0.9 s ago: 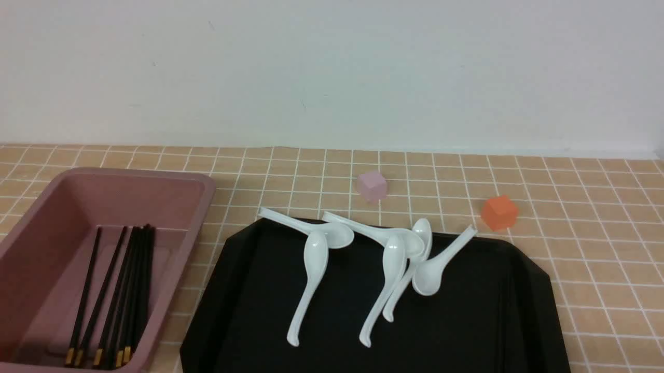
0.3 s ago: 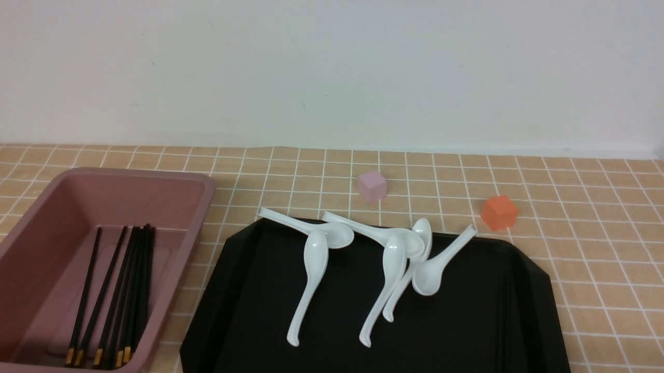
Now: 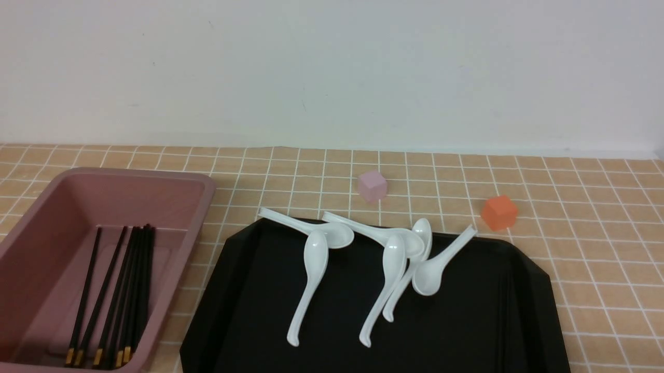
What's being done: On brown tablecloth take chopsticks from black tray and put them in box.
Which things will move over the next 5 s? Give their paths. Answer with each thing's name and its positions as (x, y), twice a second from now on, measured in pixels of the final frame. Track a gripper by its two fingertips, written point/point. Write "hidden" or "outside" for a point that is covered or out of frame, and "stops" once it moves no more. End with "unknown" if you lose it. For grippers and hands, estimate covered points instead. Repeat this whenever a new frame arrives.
black chopstick with gold band: (502, 338) (502, 338) (502, 338) (502, 338) (502, 338) (502, 338) (502, 338) (502, 338) (444, 195) (156, 146) (82, 253)
robot's right gripper: outside outside outside outside outside outside outside outside (455, 272)/(468, 278) (124, 225)/(139, 225) (82, 296)/(105, 293)

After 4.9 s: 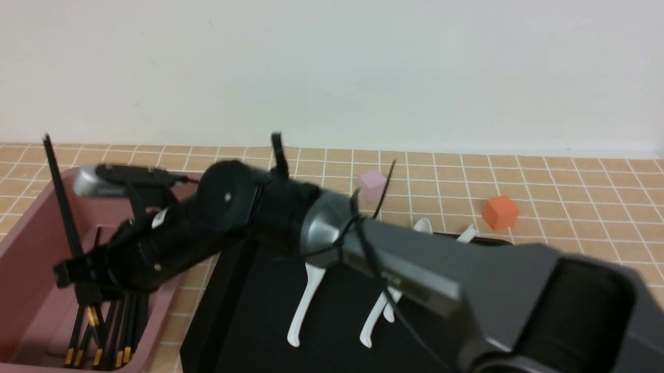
black chopstick with gold band: (75, 241) (109, 297) stops
robot's right gripper: (80, 293)/(97, 291) (115, 244)/(132, 240) (422, 46)/(422, 46) (634, 236)/(635, 235) outside outside outside outside outside stops

